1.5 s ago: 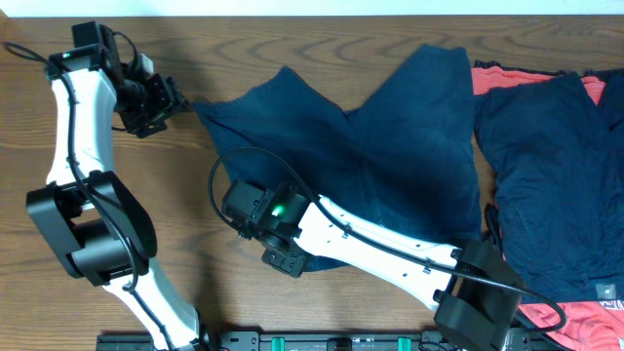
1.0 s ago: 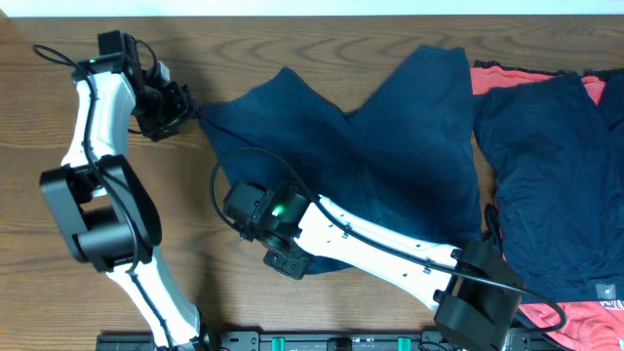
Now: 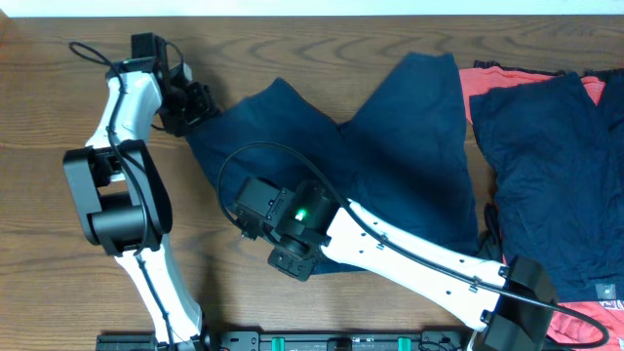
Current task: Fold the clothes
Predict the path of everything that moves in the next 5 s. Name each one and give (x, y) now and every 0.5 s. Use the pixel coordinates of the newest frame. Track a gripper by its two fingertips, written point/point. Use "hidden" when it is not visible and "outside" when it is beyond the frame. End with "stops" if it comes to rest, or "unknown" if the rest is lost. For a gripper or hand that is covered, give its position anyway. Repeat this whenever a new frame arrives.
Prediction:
navy blue shorts: (351, 173) (351, 174) (351, 176) (352, 176) (353, 150) (348, 117) (345, 119) (340, 115) (324, 95) (314, 99) (314, 89)
robot's left gripper: (199, 128)/(220, 114) (177, 142)/(198, 126) (194, 143)/(212, 132) (208, 137)/(209, 137) (192, 98)/(193, 98) (167, 92)/(168, 91) (154, 104)/(156, 103) (123, 139)/(124, 138) (99, 103)/(101, 102) (110, 97)/(111, 96) (142, 132)/(143, 131)
robot's right gripper: (297, 254)/(297, 254) (302, 249)/(302, 249) (305, 251)/(305, 251) (298, 244)/(298, 244) (337, 153)/(337, 153) (420, 70)/(420, 70) (451, 57)/(451, 57) (424, 38)/(424, 38) outside (454, 47)/(454, 47) (404, 87)/(404, 87)

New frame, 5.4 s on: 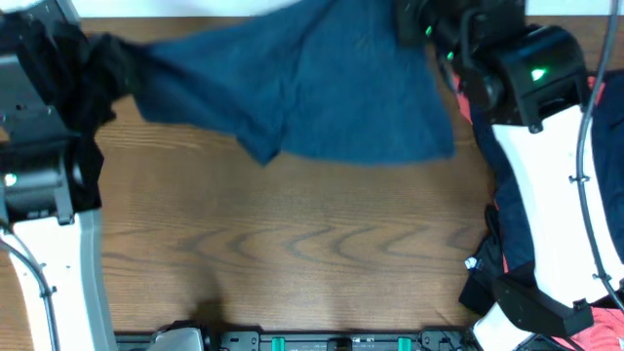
navy blue shorts: (314, 80) (313, 48) (313, 36) (316, 53) (318, 70) (318, 84) (313, 95) (309, 106) (307, 120) (310, 126) (321, 121)
robot's left gripper: (111, 34)/(113, 33) outside outside outside outside (182, 55)/(183, 55) (190, 112)/(191, 111) (189, 139)/(190, 138) (193, 161)/(195, 161) (216, 207)/(217, 207) (256, 213)/(257, 212)
robot's right gripper: outside outside outside outside outside (405, 57)/(405, 57) (382, 112)/(382, 112) (386, 129)/(386, 129) (377, 162)/(377, 162) (374, 164)/(374, 164) (398, 144)/(398, 144)

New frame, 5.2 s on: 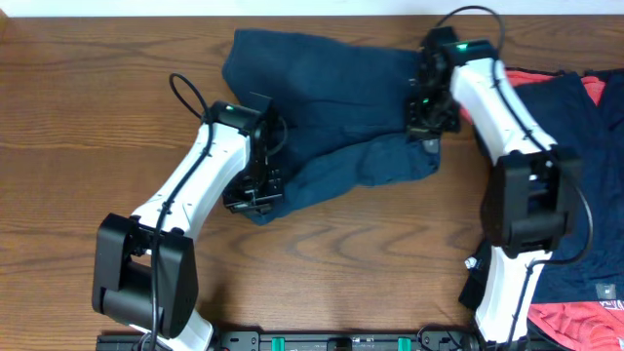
navy blue shorts: (327, 118) (339, 118) (341, 110) (338, 101) (327, 100) (337, 107) (351, 121) (347, 139) (346, 145) (351, 146) (357, 145)
robot's left gripper: (264, 214)/(265, 214) (282, 182)/(283, 182) (254, 138)/(255, 138) (222, 122)/(223, 122) (211, 133)/(212, 132) (212, 134)/(214, 134) (219, 129)/(220, 129) (240, 126)/(241, 126) (231, 124)/(232, 124) (251, 103)/(253, 103) (260, 93)/(262, 93)
robot's right gripper: (420, 136)/(420, 136) (446, 120)/(446, 120) (444, 95)/(444, 95) (445, 93)/(445, 93) (432, 86)/(432, 86) (459, 70)/(459, 70) (463, 88)/(463, 88) (438, 139)/(438, 139) (429, 158)/(429, 158) (459, 157)/(459, 157) (466, 152)/(466, 152)

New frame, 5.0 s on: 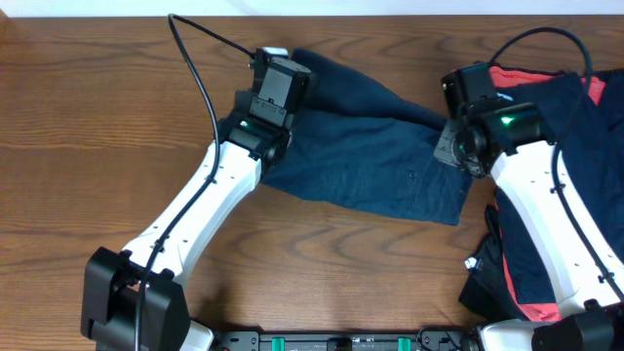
navy blue shorts: (357, 145) (363, 142) (368, 140) (377, 132) stops
robot's left gripper: (260, 93)/(262, 93) (268, 85)/(270, 85) (282, 77)/(283, 77) (283, 70)/(305, 72) (290, 90)/(319, 94) (288, 99)/(329, 106) (281, 91)/(325, 99) (277, 103)/(320, 112) (267, 102)/(310, 108) (238, 108)/(278, 105) (259, 127)/(291, 121)
robot's right gripper: (466, 152)/(466, 152) (471, 148)/(471, 148) (472, 128)/(472, 128) (480, 117)/(480, 117) (473, 108)/(486, 115) (462, 106)/(509, 120) (432, 111)/(478, 128) (418, 151)/(462, 167) (441, 141)/(487, 158) (413, 131)/(464, 139) (397, 140)/(448, 143)

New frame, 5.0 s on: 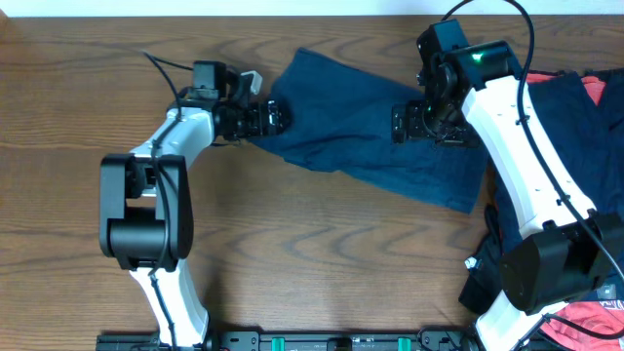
navy blue shorts: (380, 133) (380, 133) (383, 135) (367, 133) (318, 125) (302, 122) stops
robot's left gripper: (259, 127)/(291, 121) (268, 128)/(287, 118) (288, 123)/(289, 123) (265, 119)/(265, 119) (219, 117)/(219, 117) (205, 126)/(218, 101) (209, 124)/(223, 99) (209, 125)/(223, 99) (211, 127)/(224, 101) (213, 130)/(226, 104) (215, 130)/(228, 105)
robot's right gripper: (397, 140)/(448, 143) (396, 133)/(448, 136) (391, 134)/(443, 136) (388, 134)/(439, 135) (387, 132)/(438, 132) (379, 132)/(428, 129) (355, 145)/(402, 138) (367, 137)/(412, 136) (365, 173)/(404, 177) (381, 156)/(415, 167) (355, 152)/(382, 161)

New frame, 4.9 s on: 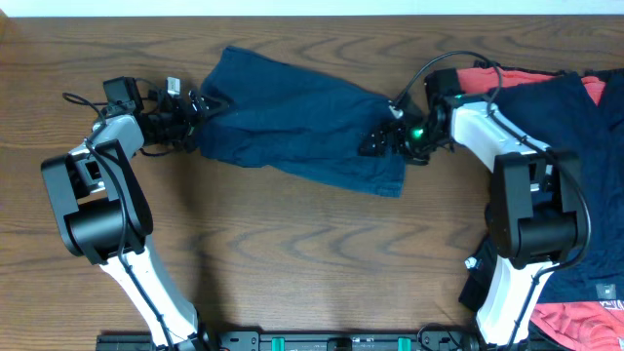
navy blue shorts: (302, 122) (298, 126) (321, 123) (354, 108) (388, 91) (373, 96) (359, 111) (369, 138) (388, 133) (372, 127) (355, 132)
robot's left gripper: (215, 130)/(228, 105) (216, 132)/(229, 107) (220, 139)/(232, 113) (222, 139)/(234, 114) (232, 141)/(246, 117) (243, 143)/(258, 120) (259, 136)/(278, 115) (258, 134)/(278, 114) (259, 132)/(280, 112) (264, 116)/(292, 101) (290, 117)/(291, 116)
robot's right gripper: (358, 152)/(387, 159) (371, 172)/(371, 172) (401, 163)/(401, 163) (425, 162)/(425, 162) (439, 106)/(439, 106) (422, 120)/(422, 120) (394, 152)/(394, 152) (423, 212)/(423, 212) (468, 194)/(468, 194) (435, 197)/(435, 197) (419, 204)/(419, 204)

